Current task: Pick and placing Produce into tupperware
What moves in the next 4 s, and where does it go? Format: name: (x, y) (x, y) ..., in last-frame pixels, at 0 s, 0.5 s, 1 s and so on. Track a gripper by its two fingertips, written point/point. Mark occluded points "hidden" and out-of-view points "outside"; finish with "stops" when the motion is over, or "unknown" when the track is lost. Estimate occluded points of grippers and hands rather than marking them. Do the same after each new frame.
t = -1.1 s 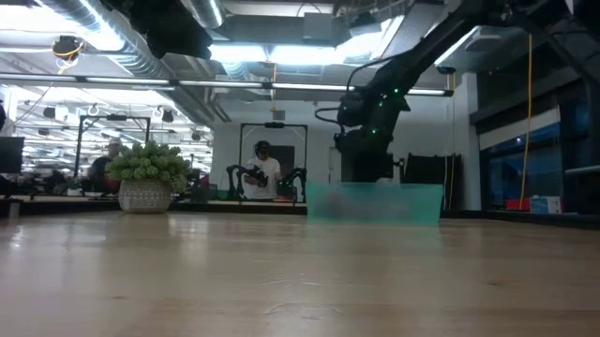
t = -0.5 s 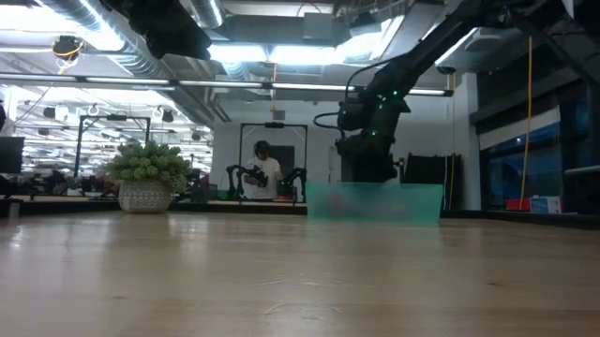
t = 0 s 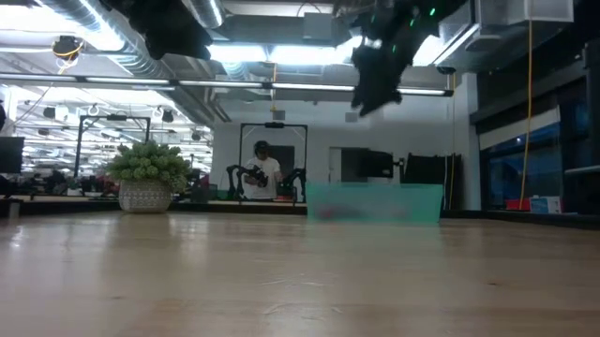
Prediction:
robot's left gripper: (211, 58)/(211, 47) (186, 16)/outside (152, 3)/outside (150, 29)/(135, 10) (153, 46)/(139, 29) (154, 74)/(141, 55) stops
robot's right gripper: (352, 113)/(359, 122) (377, 47)/(378, 62) (416, 34)/(410, 55) (449, 51)/(439, 71) (463, 90)/(455, 106) (462, 95)/(455, 109) stops

